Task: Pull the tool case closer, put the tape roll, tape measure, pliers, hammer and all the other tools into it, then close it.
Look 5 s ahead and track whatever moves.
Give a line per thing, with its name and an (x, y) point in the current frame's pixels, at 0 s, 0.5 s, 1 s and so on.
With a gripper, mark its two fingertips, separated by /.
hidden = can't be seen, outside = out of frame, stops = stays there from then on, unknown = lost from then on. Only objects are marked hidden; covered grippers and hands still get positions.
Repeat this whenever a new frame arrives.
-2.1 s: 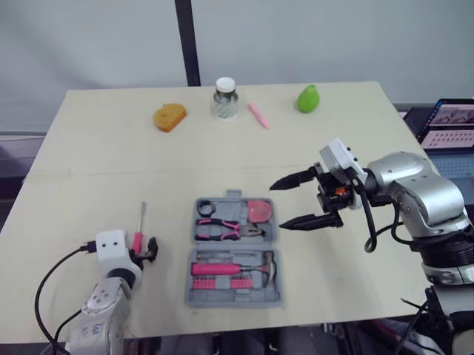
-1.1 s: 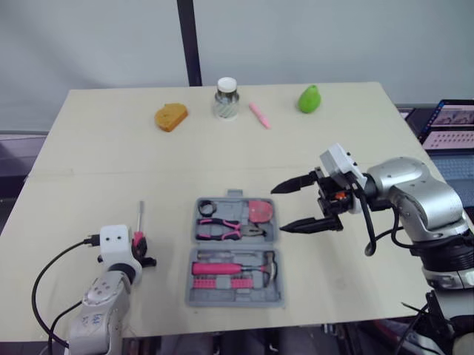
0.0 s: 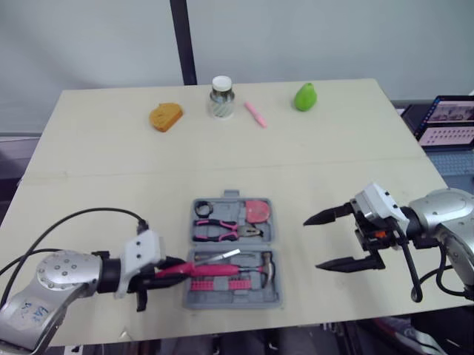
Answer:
pink-handled screwdriver: (194, 265) (210, 292) (217, 294) (223, 295) (229, 295) stops
left gripper: (185, 262)/(190, 275) (204, 285)/(207, 300) (210, 287)/(213, 301) (217, 287)/(219, 302) (223, 288)/(226, 302) (227, 288)/(230, 302) (229, 287)/(232, 301) (229, 287)/(232, 301) (228, 272)/(236, 304) (229, 267)/(231, 279) (226, 290)/(229, 293)
right gripper: (303, 224)/(315, 266) (304, 241)/(318, 288) (306, 245)/(320, 293) (305, 246)/(318, 294) (304, 245)/(316, 293) (304, 244)/(314, 292) (304, 245)/(314, 292) (304, 245)/(314, 292) (306, 242)/(316, 290) (306, 235)/(315, 280) (307, 232)/(314, 275)

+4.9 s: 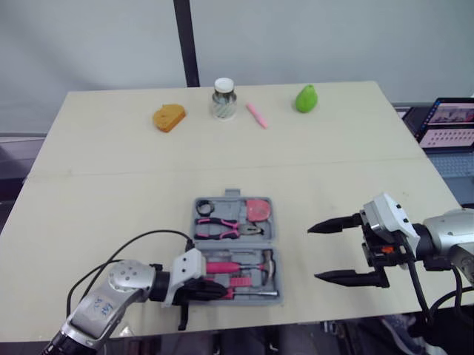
left gripper: (226, 289)/(228, 292) (228, 293)/(230, 296) (231, 296)/(233, 298) (228, 292)/(231, 295) (226, 289)/(228, 292) (227, 289)/(229, 292) (227, 292)/(229, 295) (228, 292)/(230, 295) (229, 292)/(231, 296) (216, 272)/(217, 276) (130, 243)/(151, 259)
right gripper: (307, 231)/(314, 275) (306, 232)/(312, 277) (306, 234)/(312, 278) (306, 234)/(313, 279) (306, 234)/(313, 279) (306, 236)/(313, 281) (307, 234)/(313, 279) (307, 229)/(312, 274) (307, 229)/(312, 274) (309, 226)/(311, 269) (337, 220)/(327, 246)

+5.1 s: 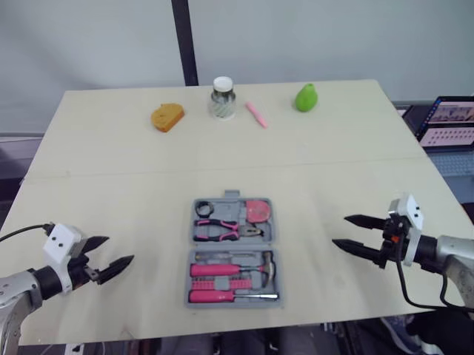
pink-handled screwdriver: (231, 297) (228, 297) (228, 296) (232, 295) (236, 301) (238, 310) (238, 318) stops
grey tool case: (233, 253) (229, 253) (229, 253) (233, 252) (235, 257) (236, 264) (236, 271) stops
left gripper: (110, 237)/(135, 256) (148, 245)/(156, 252) (178, 248)/(180, 250) (193, 245)/(194, 247) (196, 250)/(198, 252) (197, 258)/(198, 260) (196, 264)/(198, 266) (196, 264)/(198, 266) (196, 264)/(198, 266) (196, 265)/(197, 267) (179, 263)/(181, 265)
right gripper: (344, 218)/(331, 240) (317, 235)/(313, 242) (288, 240)/(288, 242) (272, 240)/(271, 242) (271, 244)/(270, 246) (272, 251)/(271, 253) (273, 257)/(272, 260) (273, 257)/(272, 260) (273, 257)/(272, 260) (272, 257)/(271, 260) (294, 229)/(286, 242)

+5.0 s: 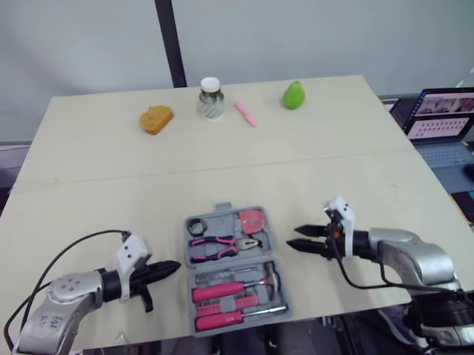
grey tool case: (234, 271) (235, 273) (234, 272) (234, 272) (233, 274) (231, 274) (229, 273) (231, 283) (234, 293) (235, 299) (234, 298)
left gripper: (179, 263)/(181, 265) (176, 275)/(177, 277) (186, 285)/(187, 288) (200, 305)/(201, 309) (208, 314)/(210, 317) (208, 314)/(209, 317) (203, 309)/(205, 313) (182, 286)/(183, 289) (161, 262)/(162, 265) (131, 246)/(139, 253) (88, 241)/(113, 258)
right gripper: (294, 229)/(286, 242) (298, 231)/(289, 251) (290, 246)/(289, 249) (287, 217)/(279, 223) (256, 216)/(256, 218) (243, 217)/(243, 219) (244, 216)/(244, 219) (258, 225)/(259, 236) (271, 235)/(273, 253) (304, 236)/(302, 257) (365, 225)/(352, 243)

